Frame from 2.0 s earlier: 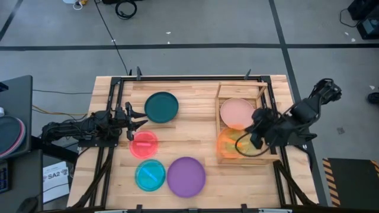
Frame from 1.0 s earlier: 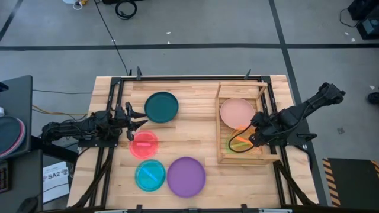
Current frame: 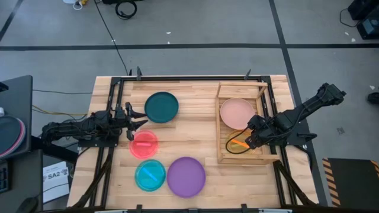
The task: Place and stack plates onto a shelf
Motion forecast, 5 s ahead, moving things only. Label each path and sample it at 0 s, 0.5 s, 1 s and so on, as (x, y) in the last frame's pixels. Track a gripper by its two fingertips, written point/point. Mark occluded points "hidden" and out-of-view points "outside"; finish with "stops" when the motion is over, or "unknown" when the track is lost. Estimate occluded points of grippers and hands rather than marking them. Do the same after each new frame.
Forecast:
robot's left gripper: (148, 115)/(148, 120) (148, 115)/(148, 120) (148, 115)/(148, 120) (148, 115)/(148, 120) (148, 117)/(148, 122) (154, 118)/(154, 123) (165, 113)/(166, 118) (167, 116)/(168, 121) (166, 119)/(167, 124) stops
robot's right gripper: (252, 135)/(252, 134) (251, 135)/(253, 134) (251, 136)/(254, 133) (250, 136)/(254, 133) (250, 137)/(254, 133) (250, 139)/(253, 135) (243, 135)/(247, 131) (240, 133)/(244, 130) stops

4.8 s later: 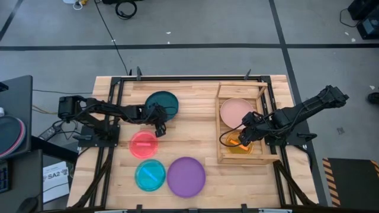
dark teal plate: (162, 106) (162, 106) (165, 106) (172, 108) (177, 106) (181, 104) (185, 102) (185, 103) (184, 103) (186, 98) (191, 93)
robot's left gripper: (167, 121)/(167, 121) (167, 121)/(168, 121) (170, 118)/(170, 118) (177, 121)/(177, 121) (183, 122)/(183, 122) (183, 121)/(183, 122) (183, 121)/(183, 122) (183, 121)/(183, 121) (183, 120)/(182, 121) (183, 117)/(182, 123) (185, 123)/(183, 129)
robot's right gripper: (240, 133)/(244, 130) (239, 134)/(243, 130) (238, 134)/(241, 131) (234, 131)/(237, 128) (224, 119)/(227, 119) (210, 110)/(213, 109) (201, 105)/(205, 105) (197, 108)/(199, 107) (198, 107)/(198, 107) (198, 105)/(199, 105) (204, 93)/(205, 93)

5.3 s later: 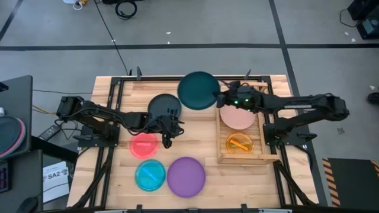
dark teal plate: (199, 91) (223, 96) (239, 111) (242, 109) (240, 111) (240, 111) (240, 112) stops
robot's left gripper: (185, 123)/(183, 129) (185, 125)/(184, 131) (185, 125)/(184, 131) (185, 125)/(184, 131) (185, 125)/(184, 131) (185, 125)/(184, 131) (185, 125)/(183, 131) (185, 125)/(183, 131) (185, 125)/(184, 131) (185, 129)/(184, 136) (180, 146)/(179, 153)
robot's right gripper: (213, 92)/(214, 92) (237, 99)/(237, 98) (254, 112)/(254, 112) (256, 111)/(257, 111) (255, 112)/(256, 112) (255, 112)/(256, 112) (254, 111)/(257, 111) stops

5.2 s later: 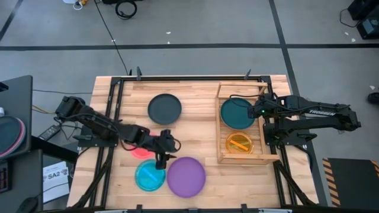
purple plate: (186, 177) (186, 177) (187, 178) (187, 178) (186, 177) (187, 171) (189, 158) (191, 144) (192, 129) (193, 120) (193, 119)
robot's left gripper: (177, 151)/(176, 157) (175, 153)/(176, 159) (176, 156)/(176, 161) (178, 151)/(179, 157) (177, 157)/(178, 163) (177, 160)/(177, 164) (181, 154)/(181, 154) (185, 127)/(185, 127) (182, 107)/(182, 107) stops
robot's right gripper: (252, 112)/(259, 111) (252, 112)/(259, 111) (251, 112)/(259, 111) (251, 112)/(258, 111) (251, 111)/(258, 111) (251, 112)/(258, 111) (246, 111)/(253, 110) (229, 108)/(234, 107) (212, 114)/(217, 110) (205, 117)/(210, 113) (205, 117)/(207, 115)

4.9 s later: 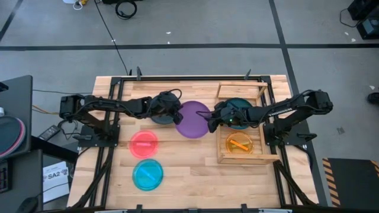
purple plate: (193, 120) (193, 119) (204, 115) (215, 110) (226, 111) (236, 111) stops
robot's left gripper: (182, 106)/(183, 106) (182, 105)/(184, 107) (182, 106)/(185, 110) (182, 106)/(185, 110) stops
robot's right gripper: (205, 117)/(208, 115) (206, 115)/(207, 115) (212, 110)/(212, 109) (229, 106)/(229, 106) (247, 109)/(248, 109) (252, 108)/(253, 108) (252, 108)/(254, 108) (250, 109)/(255, 107) (249, 109)/(257, 107) (250, 111)/(259, 109) (250, 112)/(258, 109)

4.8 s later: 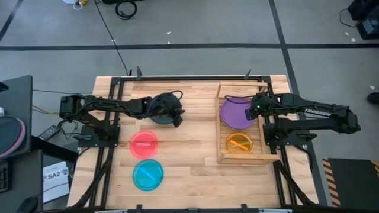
translucent turquoise plate: (147, 175) (147, 175) (147, 175) (147, 175) (147, 175) (148, 175) (150, 177) (154, 175) (167, 157) (180, 140) (191, 127)
robot's left gripper: (182, 106)/(185, 111) (185, 120)/(186, 125) (169, 149)/(168, 155) (160, 159)/(158, 165) (159, 160)/(157, 165) (158, 160)/(157, 165) (157, 164)/(156, 165) (157, 165)/(157, 165) (161, 161)/(161, 161) (176, 141)/(176, 141) (182, 112)/(182, 112)
robot's right gripper: (250, 112)/(258, 109) (250, 112)/(258, 109) (250, 112)/(258, 109) (250, 112)/(258, 109) (250, 112)/(258, 109) (250, 112)/(258, 109) (250, 112)/(258, 109) (249, 114)/(257, 111) (238, 113)/(245, 111) (225, 113)/(230, 110) (212, 119)/(216, 116)

